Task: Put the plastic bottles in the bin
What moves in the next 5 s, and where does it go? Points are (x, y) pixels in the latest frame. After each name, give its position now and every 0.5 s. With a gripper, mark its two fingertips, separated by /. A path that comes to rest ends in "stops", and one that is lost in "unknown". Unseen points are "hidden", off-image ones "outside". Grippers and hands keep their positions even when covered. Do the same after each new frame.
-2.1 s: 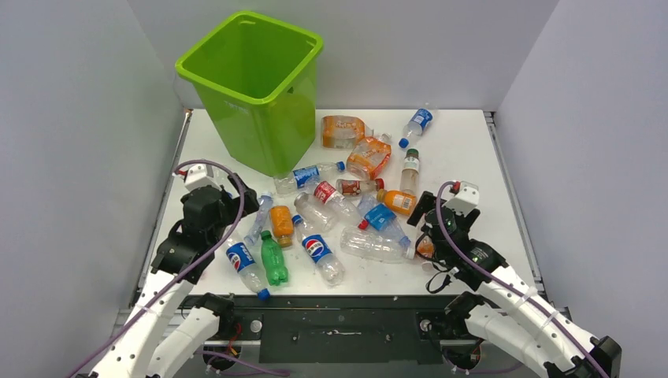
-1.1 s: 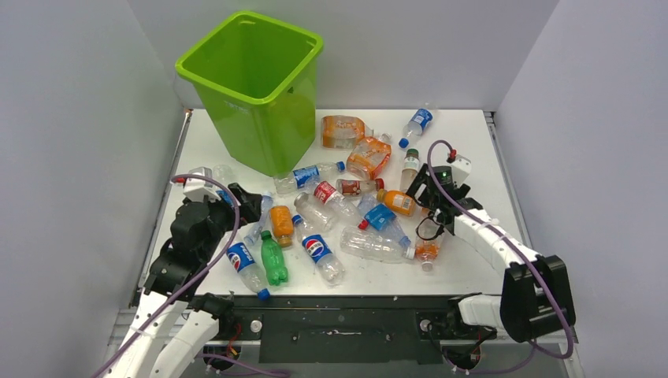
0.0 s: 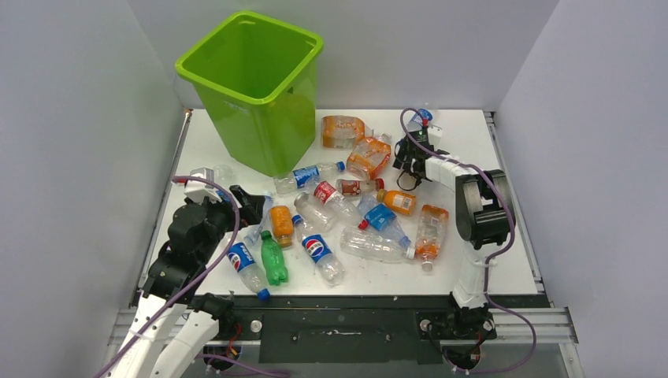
green-capped clear bottle: (410, 172) (411, 170) (394, 159) (377, 185) (373, 188) (371, 190) (366, 202) (377, 215) (377, 214) (376, 214) (375, 207)
robot's left gripper: (232, 202)/(263, 196) (231, 202)/(261, 197) (289, 200)/(311, 208) (352, 203)/(365, 226) (369, 199)/(379, 220) (373, 207)/(378, 219) (360, 205)/(371, 234) (342, 162)/(359, 190) (371, 174)/(387, 195) (376, 179)/(391, 202) (383, 186)/(389, 196)
robot's right gripper: (402, 166)/(423, 173) (407, 162)/(422, 168) (383, 152)/(396, 150) (373, 185)/(375, 176) (366, 191)/(365, 180) (360, 193)/(367, 176) (356, 202)/(364, 190) (367, 216)/(376, 201) (365, 215)/(375, 200) (366, 215)/(375, 200) (363, 218)/(380, 193)

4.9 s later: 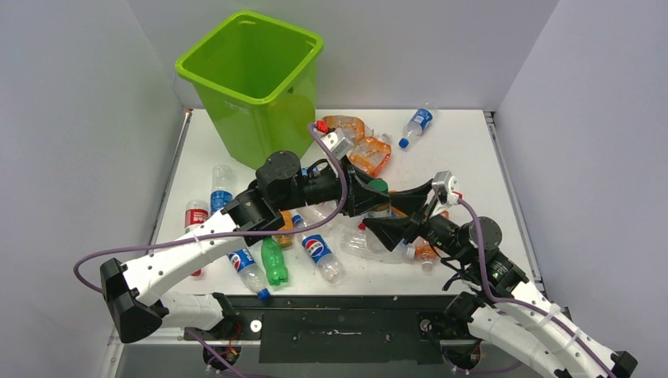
green-capped clear bottle: (378, 213) (341, 149) hidden hidden hidden hidden hidden hidden hidden hidden hidden
robot's left gripper: (383, 187)/(389, 196) (332, 117)/(343, 124) outside (268, 19)/(311, 27) (317, 130)/(349, 161) (301, 197)/(328, 222) (304, 196)/(331, 220) (309, 202)/(336, 226) (309, 203)/(336, 227) (313, 206)/(340, 231) (319, 214)/(344, 241)
robot's right gripper: (363, 218)/(378, 195) (387, 209)/(406, 184) (421, 197)/(449, 192) (419, 195)/(448, 195) (419, 200)/(451, 210) (441, 211)/(466, 230) (427, 215)/(449, 232) (421, 219)/(438, 232) (435, 200)/(443, 206) (430, 204)/(455, 220) (423, 218)/(447, 233)

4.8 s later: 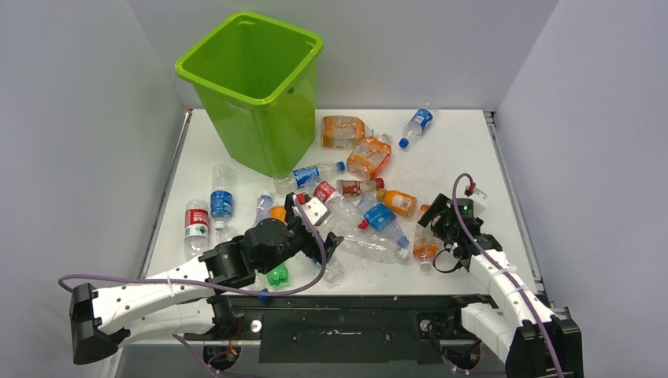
long clear bottle with orange label: (427, 236) (423, 236) (429, 217) (425, 201) (379, 196) (378, 195) (380, 194) (372, 178) (358, 219) (352, 241) (353, 247)
robot's left gripper: (317, 210)/(342, 236) (319, 214)/(344, 241) (320, 214)/(344, 242) (329, 209)/(354, 235) (356, 217)/(374, 245) (364, 227)/(373, 244) (367, 231)/(371, 239) (339, 204)/(346, 215) (310, 218)/(307, 226) (327, 228)/(322, 239) (313, 237)/(308, 248)
robot's right gripper: (424, 217)/(448, 233) (417, 220)/(442, 234) (424, 224)/(429, 227) (426, 182)/(429, 183) (375, 183)/(375, 182) (380, 175)/(380, 173) (382, 176)/(382, 174) (396, 178)/(412, 161) (379, 206)/(402, 183) (374, 242)/(390, 213) (362, 255)/(373, 224)

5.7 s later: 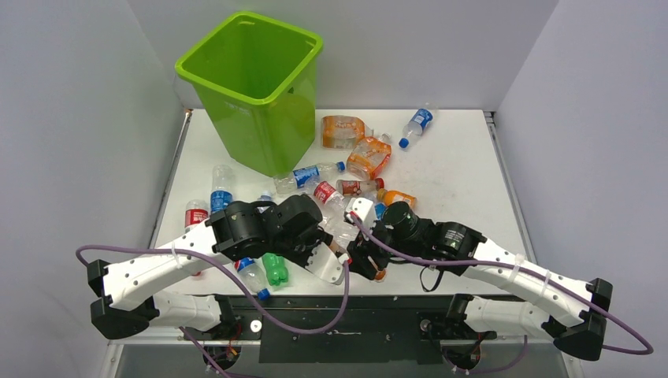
long clear bottle with orange label: (355, 256) (353, 254) (354, 234) (360, 223) (362, 220) (312, 146) (247, 51) hidden hidden hidden hidden
robot's left gripper: (311, 237)/(306, 248) (317, 235)/(312, 246) (321, 204)/(319, 245) (315, 166)/(339, 202) (366, 179)/(377, 198) (347, 151)/(354, 159) (214, 16)/(227, 15) (238, 9)/(283, 10) (303, 128)/(337, 154) (296, 212)/(321, 235) (309, 221)/(330, 245)
robot's right gripper: (349, 266)/(358, 248) (353, 259)/(354, 257) (362, 244)/(363, 241) (365, 233)/(366, 230) (363, 231)/(365, 228) (361, 241)/(379, 215) (396, 222)/(421, 205) (397, 218)/(424, 206) (391, 209)/(422, 211) (402, 192)/(430, 201) (384, 184)/(413, 179)

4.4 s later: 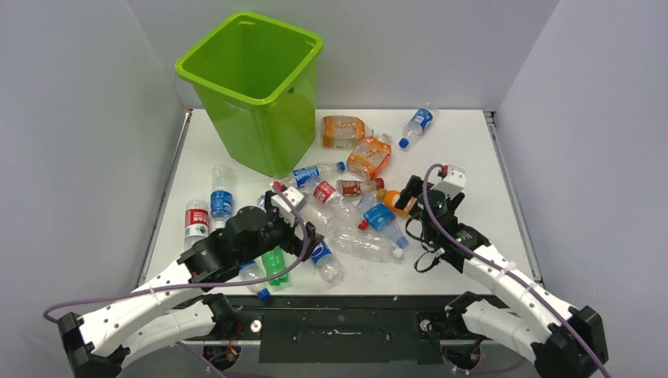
small orange juice bottle: (398, 200) (398, 200) (399, 201) (402, 197) (406, 192) (401, 188) (398, 198) (398, 199) (397, 199) (342, 160) (279, 115)
robot's left gripper: (297, 214)/(323, 236) (307, 219)/(328, 242) (313, 225)/(332, 249) (314, 225)/(333, 249) (312, 221)/(332, 244) (289, 185)/(311, 199) (356, 167)/(375, 187) (375, 170)/(391, 192) (393, 175)/(404, 191) (400, 181)/(406, 191) (344, 144)/(356, 156)
robot's right gripper: (402, 193)/(431, 202) (385, 181)/(414, 179) (383, 198)/(410, 190) (386, 209)/(409, 203) (393, 197)/(414, 196) (385, 190)/(402, 175) (379, 211)/(391, 192) (380, 211)/(391, 192) (378, 211)/(390, 193) (377, 213)/(393, 191) (391, 205)/(415, 187)

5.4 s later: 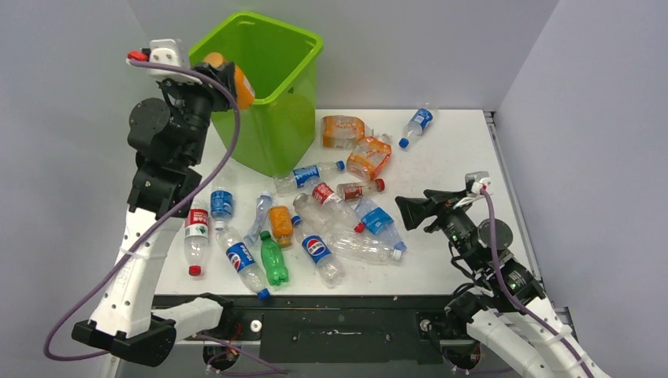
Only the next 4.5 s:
small orange juice bottle: (232, 81) (225, 67) (221, 58) hidden hidden hidden hidden hidden hidden hidden
blue-label water bottle with blue cap: (419, 124) (419, 124) (419, 124) (419, 124) (419, 124) (419, 124) (419, 124) (419, 124) (419, 124) (425, 92)
robot's left gripper: (212, 63)/(230, 62) (198, 45)/(213, 40) (197, 47)/(215, 42) (190, 52)/(230, 44) (265, 156)/(292, 166) (267, 184)/(291, 192) stops
robot's right gripper: (397, 197)/(423, 190) (392, 210)/(416, 213) (385, 220)/(409, 220) (389, 213)/(416, 214) (396, 191)/(421, 202) (405, 146)/(424, 165) (398, 135)/(415, 154) (396, 135)/(410, 151) (400, 140)/(405, 146) (405, 124)/(410, 131)

